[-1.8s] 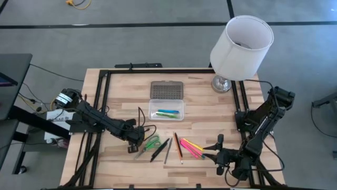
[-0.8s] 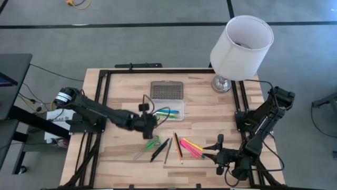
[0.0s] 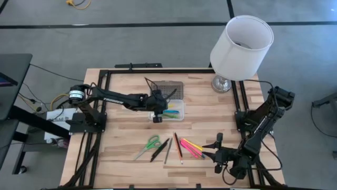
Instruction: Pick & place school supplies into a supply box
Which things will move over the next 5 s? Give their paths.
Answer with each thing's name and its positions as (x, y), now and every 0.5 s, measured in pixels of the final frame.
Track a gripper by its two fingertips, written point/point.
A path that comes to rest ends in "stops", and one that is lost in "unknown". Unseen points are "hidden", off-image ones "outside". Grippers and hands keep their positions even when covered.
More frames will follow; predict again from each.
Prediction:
yellow highlighter: (193, 145) (193, 145) (193, 145) (193, 145) (193, 145) (193, 144) (193, 143) (193, 141) (193, 138) (191, 134) (183, 126)
robot's left gripper: (166, 106)/(166, 108) (165, 106)/(165, 112) (150, 122)/(150, 128) (145, 128)/(147, 134) (145, 130)/(146, 135) stops
robot's right gripper: (202, 152)/(202, 147) (193, 144)/(194, 140) (195, 144)/(195, 140) (194, 148)/(195, 144) (195, 147)/(196, 143) (195, 145)/(196, 141) (195, 143)/(196, 139) (196, 140)/(196, 140) (195, 139)/(196, 138) (193, 132)/(193, 131) (185, 125)/(185, 125)

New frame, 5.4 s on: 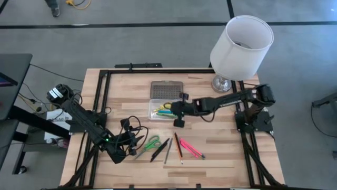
robot's left gripper: (143, 130)/(144, 135) (142, 131)/(144, 136) (143, 131)/(144, 136) (142, 136)/(143, 142) (150, 138)/(150, 144) (156, 138)/(156, 144) (157, 138)/(157, 144) (156, 139)/(156, 144) (152, 139)/(152, 143) (144, 141)/(144, 145) (145, 140)/(144, 144)
robot's right gripper: (172, 110)/(172, 109) (171, 108)/(171, 107) (171, 108)/(171, 106) (170, 118)/(170, 113) (179, 136)/(178, 131) (189, 143)/(188, 138) (198, 148)/(198, 144) (203, 154)/(204, 149) stops

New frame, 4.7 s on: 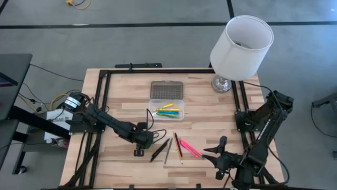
robot's left gripper: (145, 140)/(144, 145) (145, 141)/(144, 143) (145, 139)/(145, 142) (146, 140)/(145, 143) (153, 136)/(152, 139) (167, 113)/(167, 116) (175, 102)/(176, 104) (173, 103)/(174, 107) (174, 109)/(175, 115) (163, 125)/(163, 132) (153, 128)/(155, 134)
robot's right gripper: (203, 155)/(204, 150) (204, 155)/(204, 150) (204, 155)/(204, 150) (204, 155)/(204, 150) (204, 153)/(205, 148) (204, 152)/(205, 147) (206, 154)/(207, 149) (206, 154)/(206, 149) (202, 147)/(202, 142) (198, 148)/(198, 144) (197, 150)/(197, 146)

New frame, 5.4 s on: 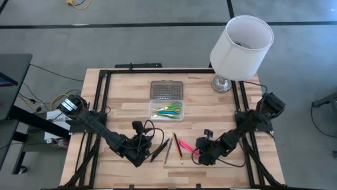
pink highlighter: (192, 148) (192, 147) (193, 146) (196, 141) (197, 139) (196, 141) (197, 139) (194, 134) (185, 123) (176, 112) (169, 105)
robot's left gripper: (152, 128)/(154, 135) (152, 128)/(154, 134) (152, 128)/(154, 134) (152, 128)/(154, 134) (152, 128)/(154, 134) (152, 129)/(154, 135) (152, 129)/(153, 135) (152, 129)/(153, 136) (151, 131)/(152, 137) (148, 132)/(149, 138) (146, 131)/(148, 137)
robot's right gripper: (196, 149)/(197, 145) (195, 151)/(195, 147) (196, 150)/(196, 146) (199, 147)/(200, 143) (202, 143)/(202, 141) (202, 143)/(202, 141) (202, 141)/(202, 141) (205, 135)/(205, 135) (192, 123)/(192, 123) (174, 108)/(174, 108) (171, 108)/(171, 108)

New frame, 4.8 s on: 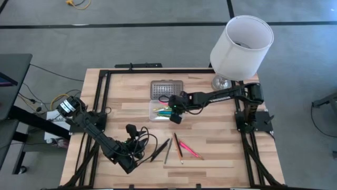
pink highlighter: (170, 105) (167, 105) (166, 108) (165, 111) stops
robot's left gripper: (146, 131)/(148, 137) (146, 131)/(148, 137) (146, 131)/(148, 137) (149, 136)/(151, 142) (158, 141)/(159, 148) (161, 140)/(162, 147) (162, 140)/(163, 146) (162, 140)/(162, 146) (162, 141)/(162, 147) (163, 142)/(163, 148) (159, 141)/(159, 147)
robot's right gripper: (174, 109)/(174, 109) (170, 109)/(171, 109) (169, 112)/(170, 109) (172, 122)/(172, 119) (182, 136)/(181, 133) (189, 142)/(189, 138) (194, 145)/(195, 142) (197, 147)/(197, 144) stops

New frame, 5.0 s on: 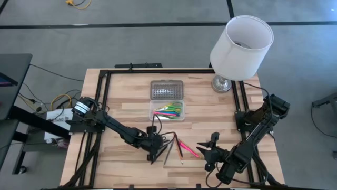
black pen: (160, 146) (159, 145) (159, 143) (158, 141) (158, 140) (158, 136) hidden hidden hidden (163, 103) (163, 103)
robot's left gripper: (159, 141)/(159, 147) (156, 138)/(156, 142) (155, 140)/(155, 141) (155, 137)/(155, 141) (157, 136)/(157, 138) (157, 134)/(157, 134) (160, 131)/(160, 132) (163, 109)/(163, 109) (163, 104)/(164, 106) (164, 113)/(164, 118) (158, 128)/(158, 132)

